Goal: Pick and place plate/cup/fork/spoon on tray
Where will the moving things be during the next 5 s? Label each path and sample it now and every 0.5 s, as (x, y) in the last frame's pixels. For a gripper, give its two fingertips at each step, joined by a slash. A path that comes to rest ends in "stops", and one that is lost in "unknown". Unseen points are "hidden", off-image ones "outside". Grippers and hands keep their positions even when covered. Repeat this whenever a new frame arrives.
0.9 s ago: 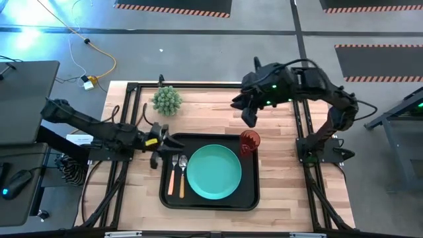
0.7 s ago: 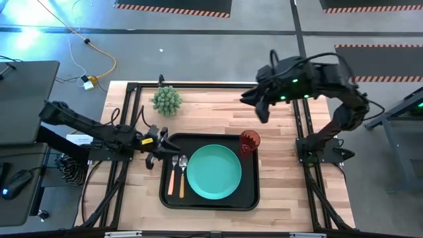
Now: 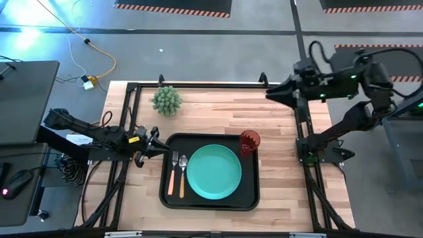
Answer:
robot's left gripper: (169, 149)/(168, 152) (161, 144)/(160, 147) (160, 143)/(158, 146) (161, 144)/(160, 147) (161, 144)/(160, 148) (162, 141)/(161, 144) stops
robot's right gripper: (265, 97)/(265, 94) (292, 85)/(292, 81) (292, 102)/(292, 98) (289, 117)/(289, 114) (277, 126)/(278, 123) (270, 131)/(270, 128) (267, 135)/(267, 132) stops

